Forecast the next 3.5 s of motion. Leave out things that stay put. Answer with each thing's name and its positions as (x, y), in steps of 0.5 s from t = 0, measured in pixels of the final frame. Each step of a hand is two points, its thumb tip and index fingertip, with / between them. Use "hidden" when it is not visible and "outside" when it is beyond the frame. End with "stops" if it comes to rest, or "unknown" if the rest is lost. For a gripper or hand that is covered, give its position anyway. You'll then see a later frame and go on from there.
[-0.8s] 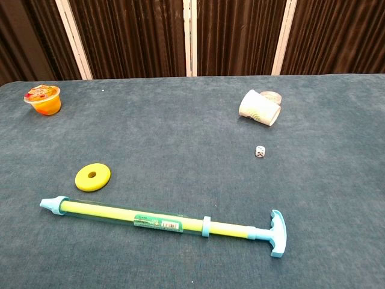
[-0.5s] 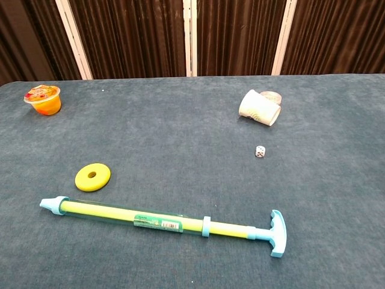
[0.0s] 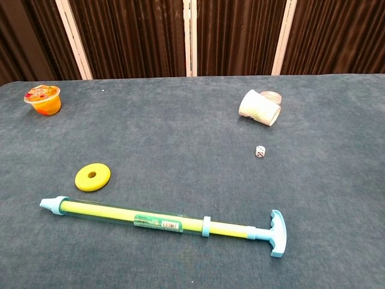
small white die: (260, 152) (260, 152) (260, 152) (260, 152) (260, 152) (259, 148) (276, 129) (308, 146)
robot hand with orange fingertips: outside outside (267, 151)/(259, 129) (260, 157)/(255, 140) (261, 158)/(258, 146) (258, 152)/(256, 144) (275, 134)/(273, 125) (325, 133)/(313, 101)

